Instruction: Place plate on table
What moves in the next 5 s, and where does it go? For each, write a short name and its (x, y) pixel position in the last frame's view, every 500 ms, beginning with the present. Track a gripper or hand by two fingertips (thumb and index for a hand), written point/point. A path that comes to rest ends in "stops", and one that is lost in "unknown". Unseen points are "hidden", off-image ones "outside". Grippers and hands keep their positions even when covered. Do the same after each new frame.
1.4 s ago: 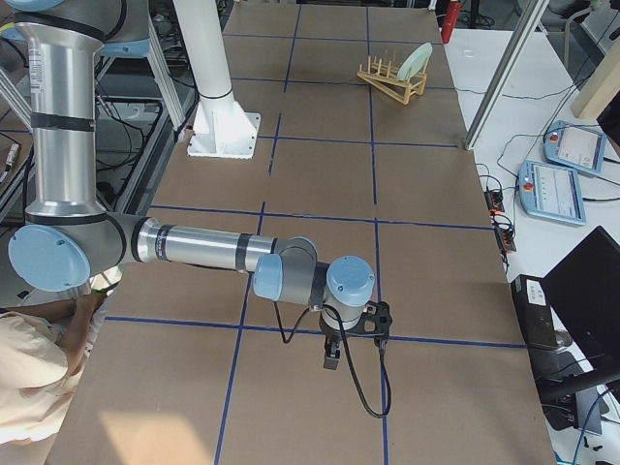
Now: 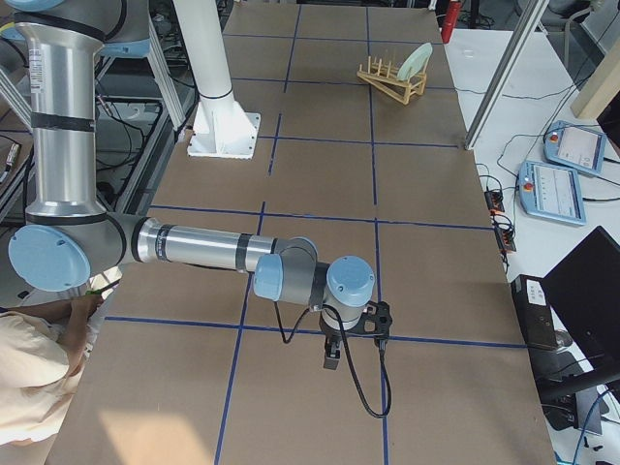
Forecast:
pale green plate: (415, 62) (415, 62) (415, 62) (415, 62) (415, 62) (415, 60) (417, 57) (409, 59) (388, 67) (367, 75) (352, 86)
right gripper: outside outside (411, 28)/(427, 15) (413, 33)/(429, 21) (418, 42)/(432, 33) (422, 43)/(432, 37) (425, 38)/(432, 36) (418, 42)/(422, 42) (398, 58)/(400, 56) (377, 73)/(379, 70) (363, 85)/(364, 82)

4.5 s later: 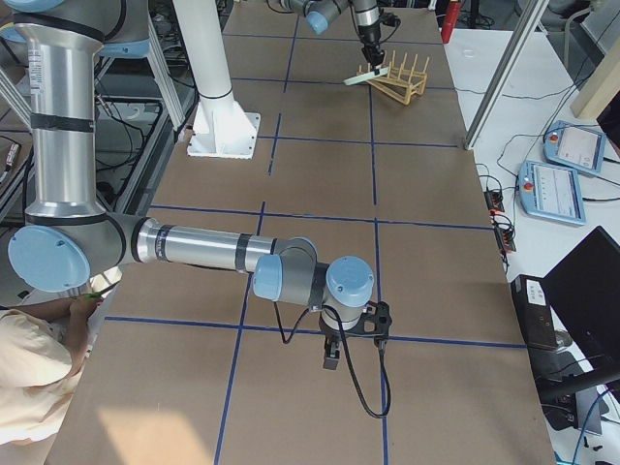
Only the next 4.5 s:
pale green plate: (366, 76) (352, 86) (337, 97) (323, 108) stops
right gripper: (376, 74)/(378, 71) (362, 86)/(364, 83) (349, 98)/(350, 95) (335, 110)/(335, 107) (356, 88)/(355, 84) outside outside outside outside outside
human hand: (95, 295)/(103, 298) (95, 295)/(103, 298) (95, 295)/(103, 298) (95, 295)/(103, 298) (95, 294)/(103, 297) (96, 292)/(104, 295) (97, 290)/(106, 293) (97, 287)/(106, 290) (95, 285)/(104, 288) (93, 283)/(102, 286)

